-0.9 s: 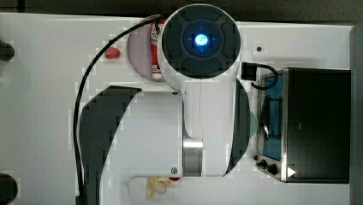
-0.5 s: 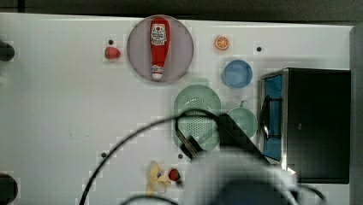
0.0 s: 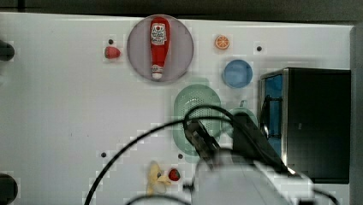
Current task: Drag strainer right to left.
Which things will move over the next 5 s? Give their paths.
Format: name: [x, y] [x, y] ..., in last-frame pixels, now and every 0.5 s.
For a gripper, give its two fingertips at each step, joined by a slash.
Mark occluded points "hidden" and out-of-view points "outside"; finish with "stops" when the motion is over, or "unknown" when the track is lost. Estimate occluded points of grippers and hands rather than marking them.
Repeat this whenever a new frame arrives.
green oval strainer: [197, 119] [197, 119] [197, 119] [197, 119] [190, 118] [182, 117] [164, 117] [142, 115] [125, 113] [107, 112] [96, 114]
gripper: [225, 167]/[198, 131] [200, 148]/[185, 122] [193, 142]/[186, 117] [193, 137]/[190, 114] [179, 140]/[176, 118] [166, 138]/[164, 115] [145, 139]/[146, 117] [124, 137]/[123, 114] [106, 134]/[105, 112] [85, 135]/[85, 111] [78, 138]/[79, 115]

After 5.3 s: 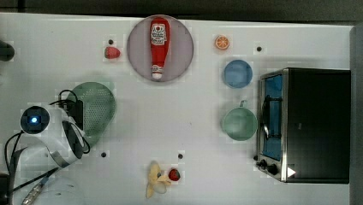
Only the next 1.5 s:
green oval strainer: [90, 114] [85, 116] [80, 116] [77, 116]
gripper: [72, 134]/[72, 111] [68, 136]/[66, 113] [90, 127]/[81, 102] [184, 100]/[165, 63]

